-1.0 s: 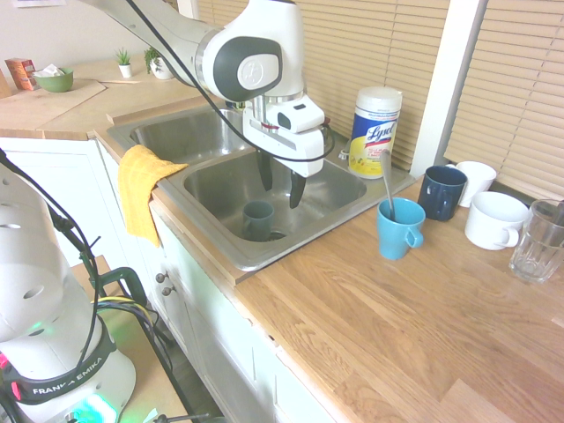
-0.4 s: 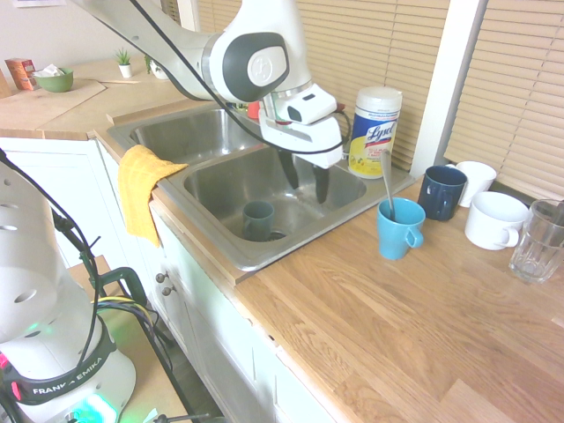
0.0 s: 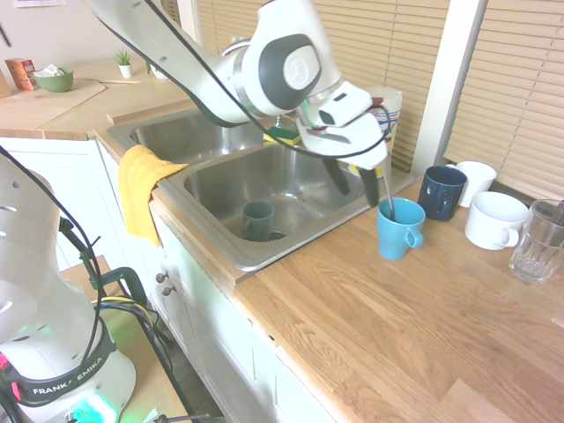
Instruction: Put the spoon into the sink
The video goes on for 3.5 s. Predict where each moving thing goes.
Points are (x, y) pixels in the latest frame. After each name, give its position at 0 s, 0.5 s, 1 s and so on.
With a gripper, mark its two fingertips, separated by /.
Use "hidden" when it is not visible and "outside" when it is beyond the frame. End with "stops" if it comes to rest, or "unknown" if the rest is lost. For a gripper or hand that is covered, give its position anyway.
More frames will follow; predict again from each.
metal spoon: (390, 199) (390, 199) (390, 199) (389, 198) (389, 196) (394, 177) (366, 161) (323, 148)
robot gripper: (346, 194)/(374, 206) (373, 188)/(401, 198) (383, 183)/(402, 189) (390, 179)/(399, 182) (394, 177)/(400, 180) (402, 150)/(407, 154) (371, 136)/(376, 140) (320, 130)/(325, 133)

